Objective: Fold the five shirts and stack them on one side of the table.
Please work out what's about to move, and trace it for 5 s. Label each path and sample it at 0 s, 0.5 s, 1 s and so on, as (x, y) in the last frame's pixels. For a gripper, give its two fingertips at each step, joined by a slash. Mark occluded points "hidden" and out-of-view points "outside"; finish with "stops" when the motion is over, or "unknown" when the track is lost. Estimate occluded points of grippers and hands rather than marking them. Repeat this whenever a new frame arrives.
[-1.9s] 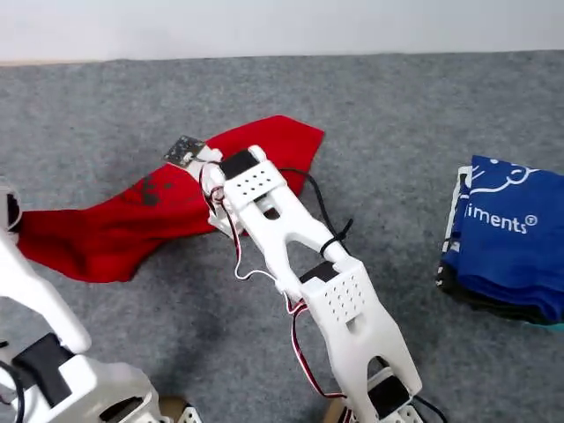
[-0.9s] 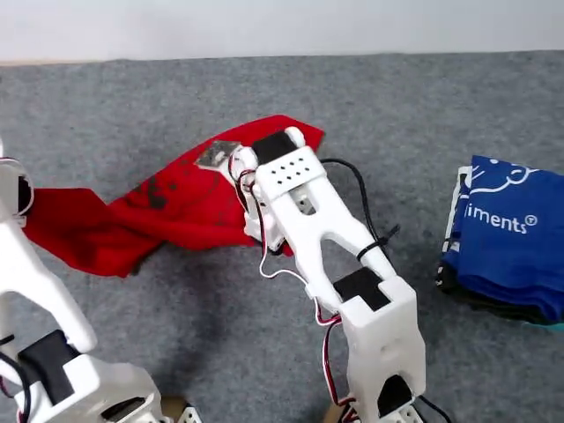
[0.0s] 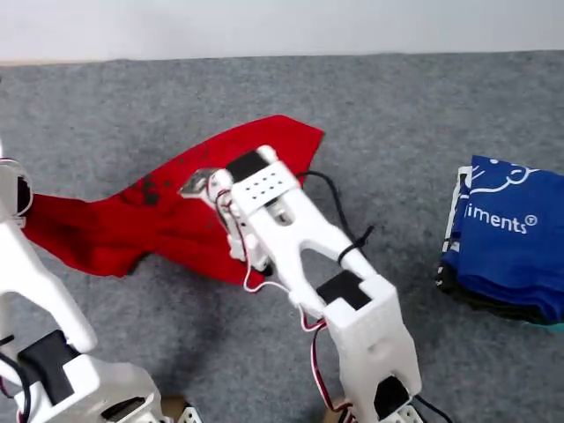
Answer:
red t-shirt: (185, 207) (184, 209) (183, 210) (183, 209) (183, 208) (170, 194) (157, 181) (188, 226) (231, 286) (232, 265) (238, 228)
left gripper: (25, 214)/(18, 218) (27, 218)/(21, 222) (27, 219)/(21, 222) (27, 218)/(21, 222) (27, 218)/(21, 221) (21, 179)/(14, 181) (14, 140)/(6, 140) outside outside outside (102, 85)/(94, 77)
right gripper: (268, 271)/(274, 267) (239, 284)/(250, 275) (228, 285)/(244, 272) (233, 286)/(246, 275) (244, 276)/(250, 271) (285, 222)/(291, 216) (325, 168)/(332, 161) (393, 173)/(404, 163) (469, 192)/(485, 179) (446, 189)/(459, 179) (400, 161)/(407, 155)

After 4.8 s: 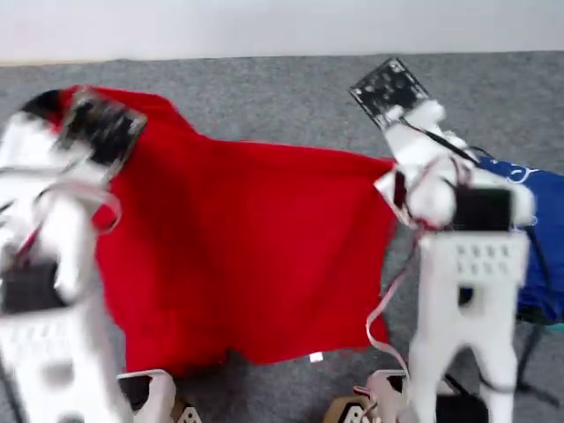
red t-shirt: (233, 236) (246, 216) (247, 211) (248, 207) (248, 218) (248, 206) (235, 166) (215, 128) (219, 182) (220, 220) (242, 218)
left gripper: (67, 101)/(60, 93) (153, 60)/(145, 52) (159, 81)/(151, 76) (164, 102)/(156, 100) (153, 125)/(146, 122) (143, 111)/(135, 108) (92, 35)/(81, 31) outside outside (58, 37)/(48, 26) (120, 74)/(111, 68)
right gripper: (409, 173)/(417, 167) (386, 144)/(393, 138) (385, 134)/(392, 130) (384, 125)/(391, 122) (384, 145)/(391, 141) (397, 118)/(404, 114) (432, 107)/(440, 101) (453, 123)/(463, 116) (483, 143)/(499, 133) (417, 192)/(426, 185) (409, 147)/(417, 142)

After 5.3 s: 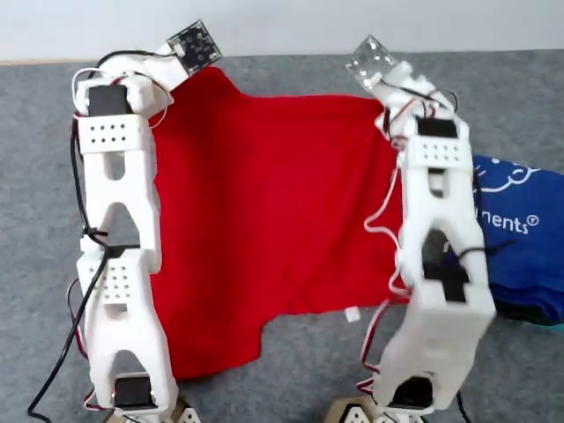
red t-shirt: (255, 216) (257, 212) (260, 234) (264, 257) (264, 263) stops
left gripper: (157, 97)/(150, 93) (156, 98)/(149, 93) (153, 141)/(147, 137) (155, 243)/(150, 238) (165, 315)/(159, 311) (173, 333)/(167, 329) (185, 350)/(172, 330) (166, 311)/(149, 290) (153, 273)/(133, 258) (163, 238)/(136, 229) (182, 233)/(152, 225)
right gripper: (405, 120)/(412, 115) (405, 116)/(412, 113) (406, 169)/(413, 166) (408, 227)/(415, 224) (405, 258)/(412, 256) (406, 265)/(413, 262) (406, 265)/(424, 261) (399, 252)/(425, 249) (385, 229)/(412, 224) (369, 207)/(402, 202) (366, 204)/(401, 200)

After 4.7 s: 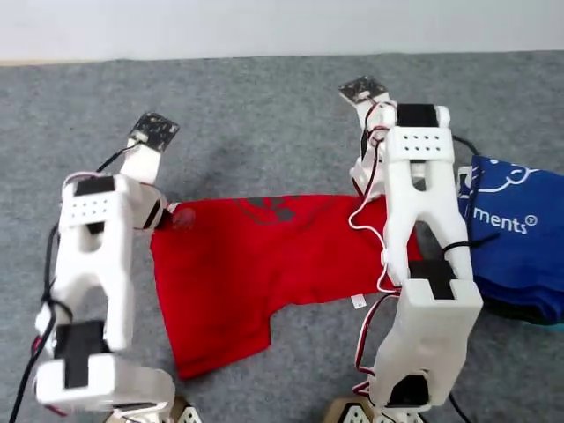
red t-shirt: (264, 266) (263, 266) (254, 260) (235, 248) stops
left gripper: (170, 222)/(139, 215) (182, 235)/(157, 228) (160, 225)/(152, 222) (138, 208)/(127, 207) (136, 179)/(111, 181) (134, 171)/(108, 174) (123, 172)/(104, 174) (123, 172)/(104, 174) (107, 174)/(86, 177) stops
right gripper: (364, 199)/(401, 196) (367, 205)/(401, 201) (368, 199)/(401, 195) (368, 199)/(400, 196) (366, 203)/(396, 201) (369, 208)/(385, 207) (382, 203)/(390, 202) (362, 190)/(381, 190) (359, 241)/(377, 238) (365, 250)/(381, 247) (370, 259)/(384, 256)

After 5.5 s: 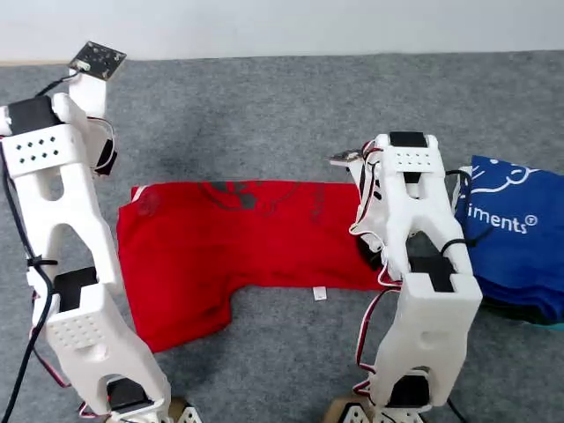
left gripper: (107, 174)/(87, 177) (107, 174)/(87, 177) (107, 174)/(87, 177) (107, 174)/(87, 177) (106, 174)/(86, 177) (100, 171)/(80, 174) (78, 166)/(57, 170) outside outside outside outside
right gripper: (376, 268)/(388, 264) (373, 265)/(384, 261) (338, 263)/(349, 259) (326, 281)/(336, 276) (325, 280)/(336, 275) (342, 268)/(353, 264) (344, 267)/(355, 263) (280, 270)/(289, 265) (225, 299)/(230, 290) (177, 334)/(176, 320) (165, 327)/(166, 315)

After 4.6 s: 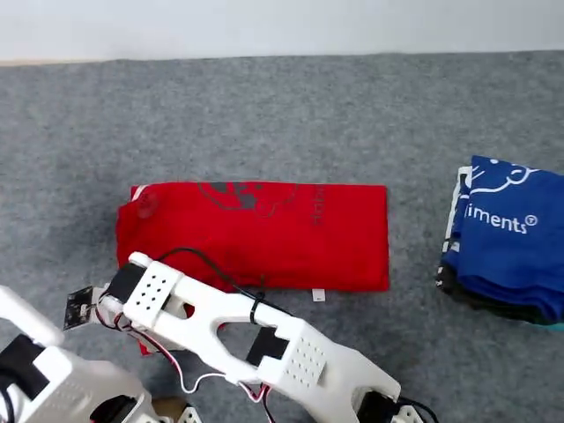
red t-shirt: (238, 247) (241, 246) (244, 246) (251, 238) stops
right gripper: (167, 341)/(166, 326) (165, 323)/(166, 313) (162, 306)/(166, 300) (189, 246)/(194, 240) (210, 228)/(215, 221) (211, 226)/(224, 213) (176, 253)/(187, 235) (196, 196)/(208, 174) (210, 246)/(221, 232) (219, 231)/(230, 219) (296, 204)/(311, 197)

